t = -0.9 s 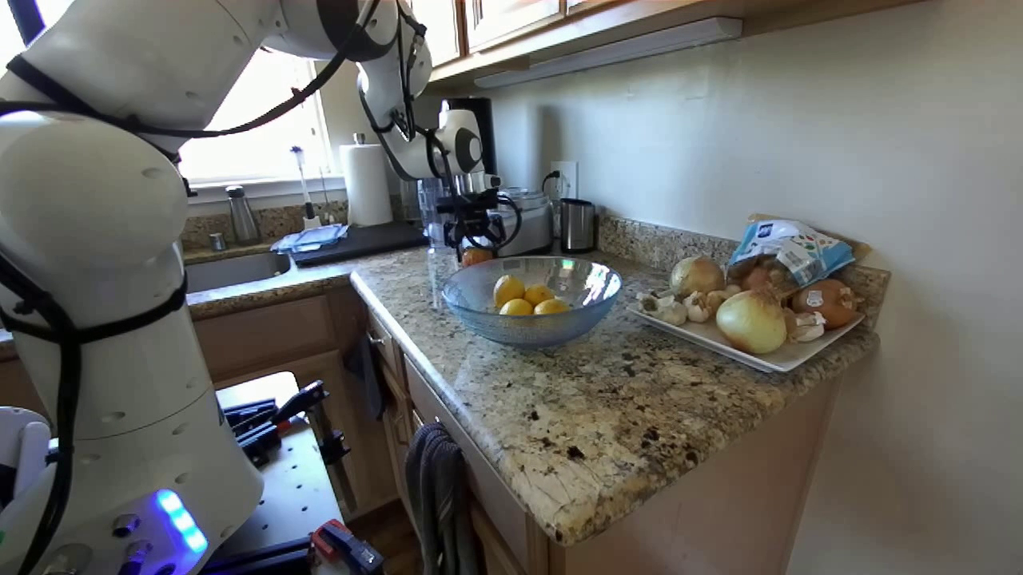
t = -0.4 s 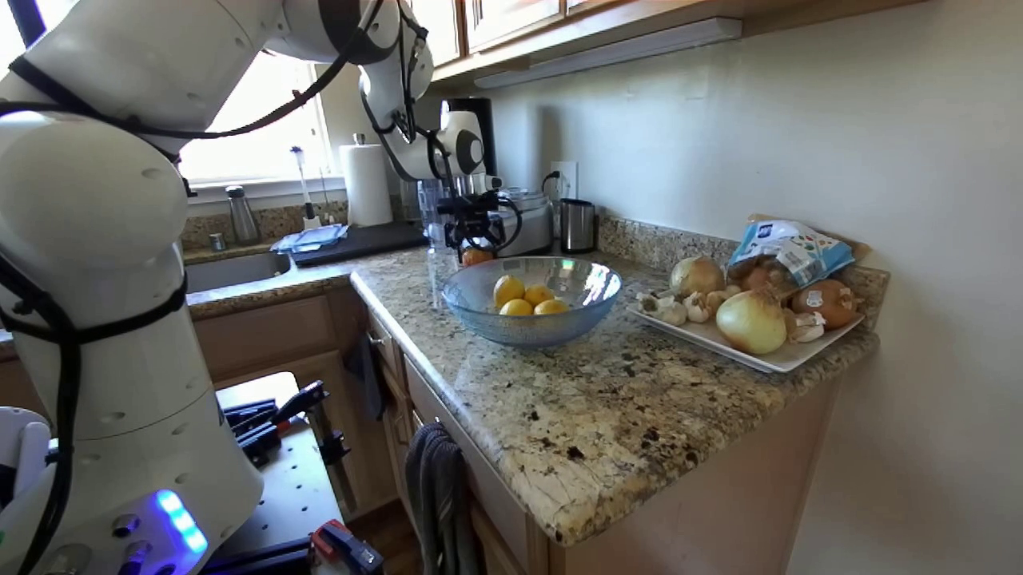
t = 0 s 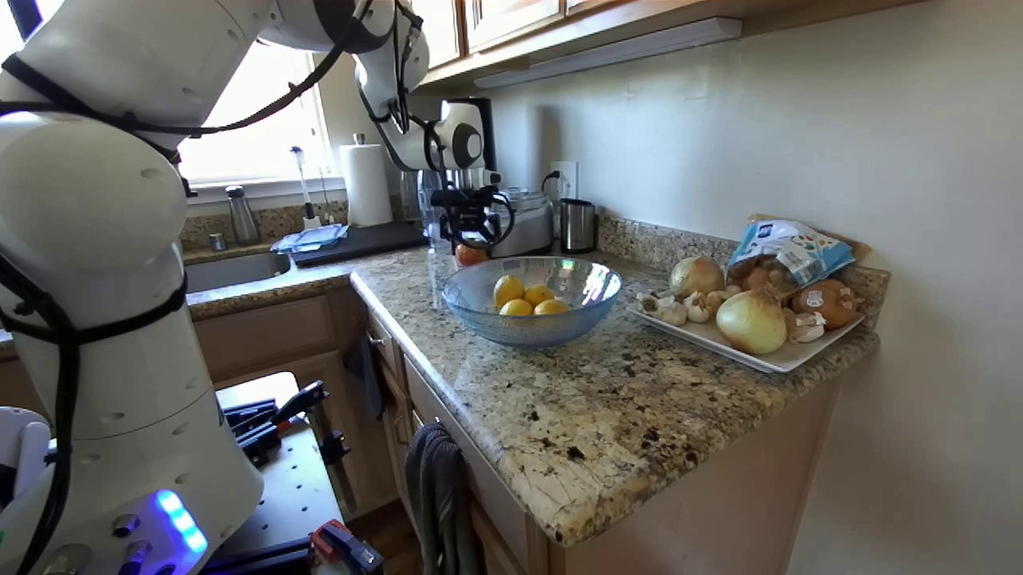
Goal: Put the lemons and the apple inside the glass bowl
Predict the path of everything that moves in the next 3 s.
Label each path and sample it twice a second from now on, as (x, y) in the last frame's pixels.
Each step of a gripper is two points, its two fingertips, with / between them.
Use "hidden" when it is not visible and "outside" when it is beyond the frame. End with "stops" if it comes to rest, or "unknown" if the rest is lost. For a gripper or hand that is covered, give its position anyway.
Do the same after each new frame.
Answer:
red apple: (472, 252) (464, 234) (468, 222) (498, 228) (523, 256) (531, 263) (538, 266)
gripper: (488, 254)/(457, 253) (480, 235)/(449, 233) (482, 225)/(452, 223) (513, 231)/(489, 227) (534, 262)/(518, 253) (537, 271)/(524, 261) (521, 251)/(505, 242)

